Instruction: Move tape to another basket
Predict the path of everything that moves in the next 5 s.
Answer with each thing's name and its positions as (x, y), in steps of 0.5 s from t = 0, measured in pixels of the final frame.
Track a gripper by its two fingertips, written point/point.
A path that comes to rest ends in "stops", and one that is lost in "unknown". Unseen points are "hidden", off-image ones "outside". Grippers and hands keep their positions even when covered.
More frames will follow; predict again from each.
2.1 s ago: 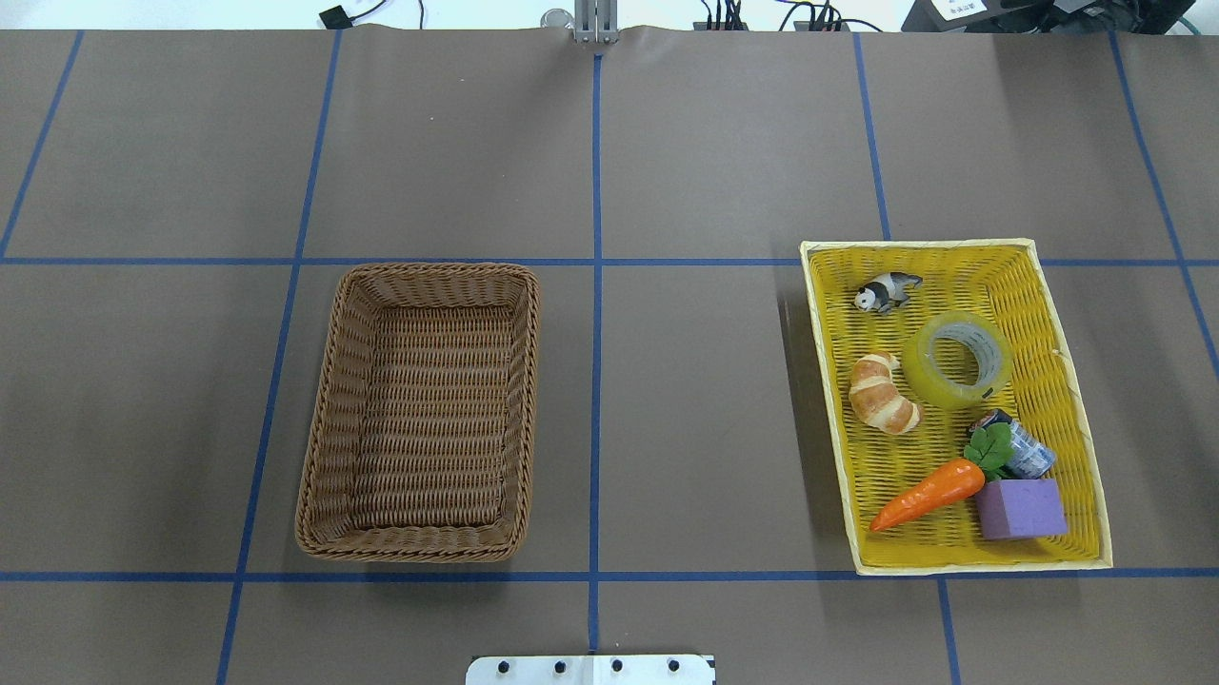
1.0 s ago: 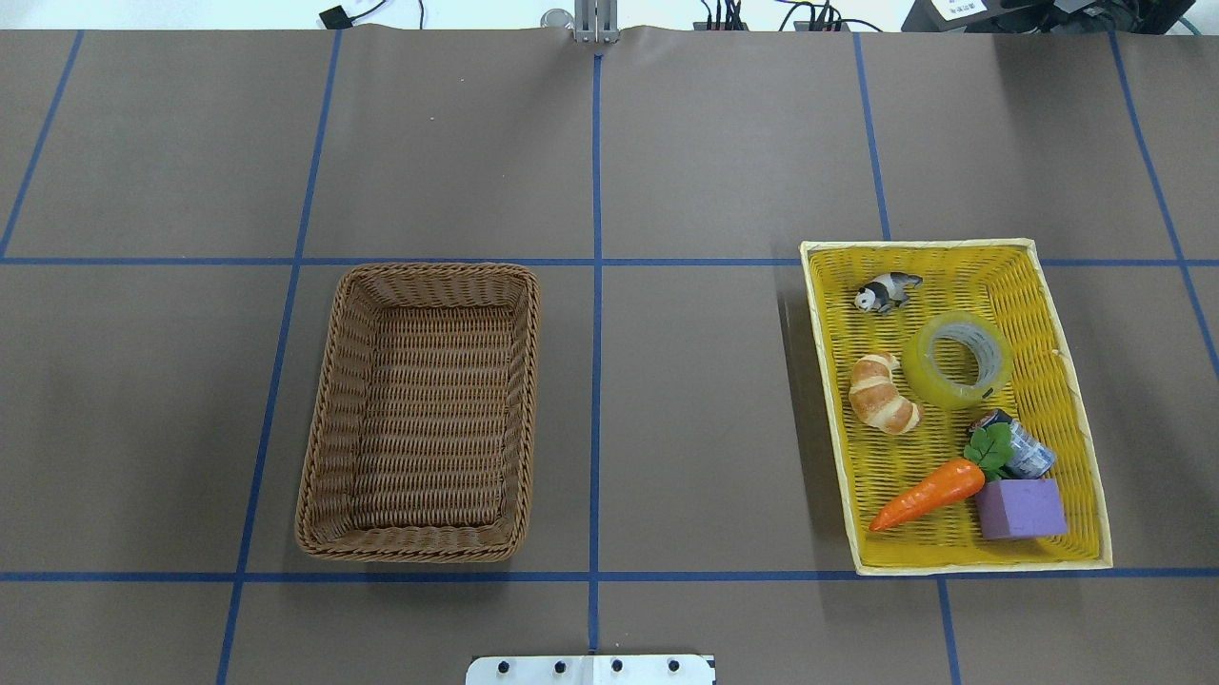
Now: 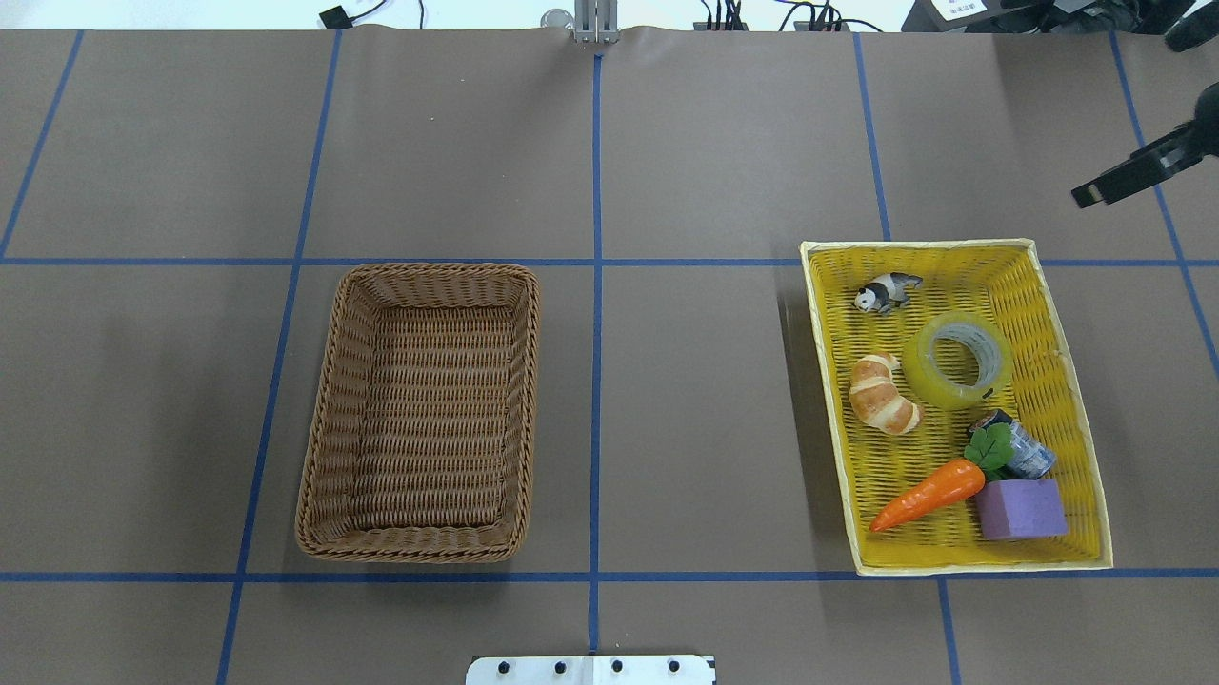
yellow tape roll: (956, 360) (956, 360) (956, 360) (958, 353) (963, 338) (951, 257) (921, 166) (768, 154) (647, 147) (561, 156) (514, 188)
robot's left gripper: outside outside outside outside outside outside outside (151, 109)/(201, 114) (342, 153)/(386, 141) (427, 192)/(472, 184) (438, 199)/(482, 193)
robot's right gripper: (1081, 198)/(1135, 164) (997, 284)/(1049, 253) (968, 336)/(1018, 300) (961, 353)/(993, 328) (974, 337)/(985, 329) (1016, 240)/(1030, 233) (938, 160)/(953, 156) (782, 154)/(798, 152) (677, 148)/(694, 147) (581, 154)/(599, 152) (540, 189)/(558, 187)

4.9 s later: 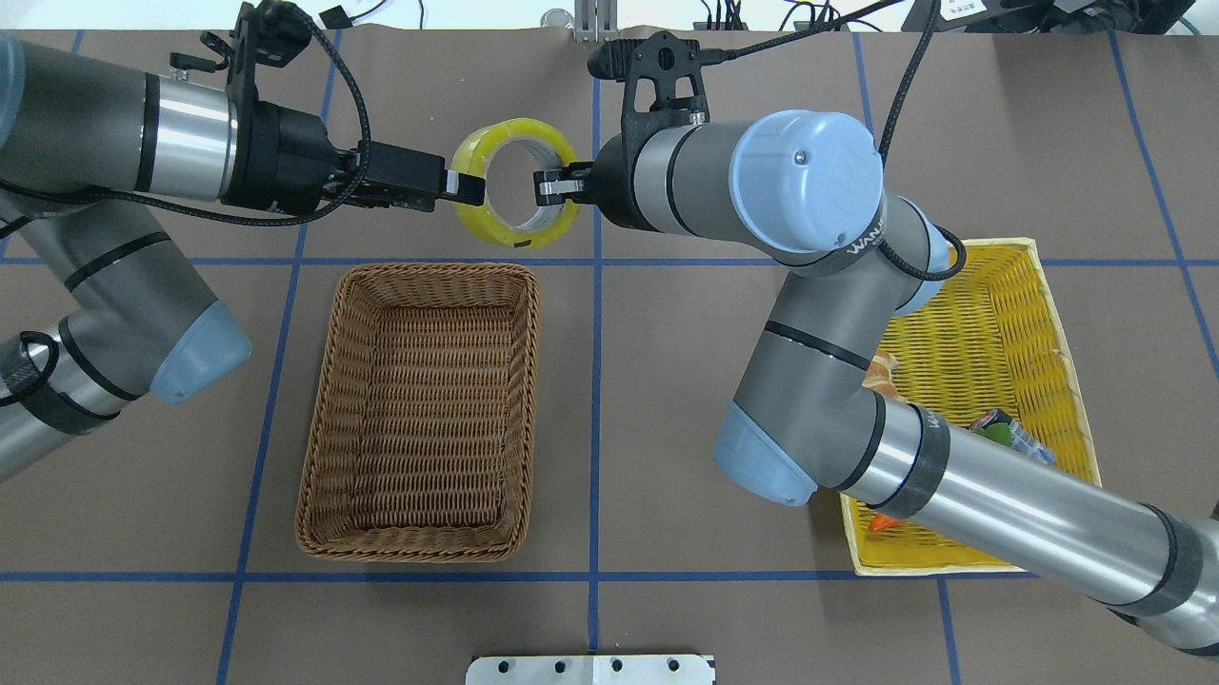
yellow tape roll: (516, 183) (503, 214) (506, 219) (501, 219) (498, 220) (487, 225) (467, 253) (487, 308) (458, 335) (438, 342) (425, 346)
robot's left gripper: (437, 199)/(482, 192) (437, 201)/(481, 195) (440, 205)/(484, 199) (452, 211)/(490, 207) (461, 211)/(487, 208) (450, 216)/(477, 213) (426, 251)/(449, 238) (454, 311)/(474, 293) (429, 337)/(450, 327) (393, 326)/(431, 318) (317, 228)/(353, 215)
robot's right gripper: (546, 183)/(564, 180) (537, 211)/(555, 208) (538, 215)/(556, 212) (534, 214)/(553, 211) (529, 223)/(583, 214) (594, 208)/(672, 202) (821, 136)/(900, 121) (1076, 116)/(1152, 85) (1160, 140)/outside (1165, 143)/outside (1170, 153)/outside

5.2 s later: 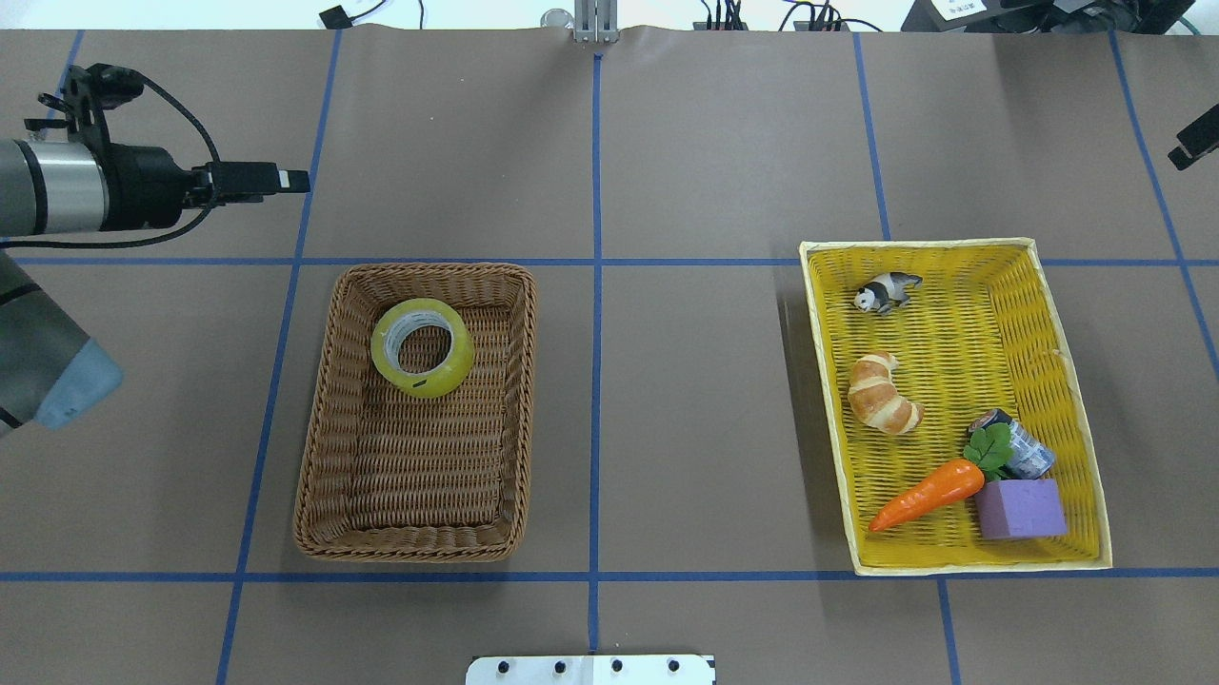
robot's left gripper: (265, 191)/(308, 183) (77, 138)/(145, 156) outside outside outside outside outside stops
robot's right gripper: (1178, 163)/outside outside outside outside outside outside outside outside outside outside outside

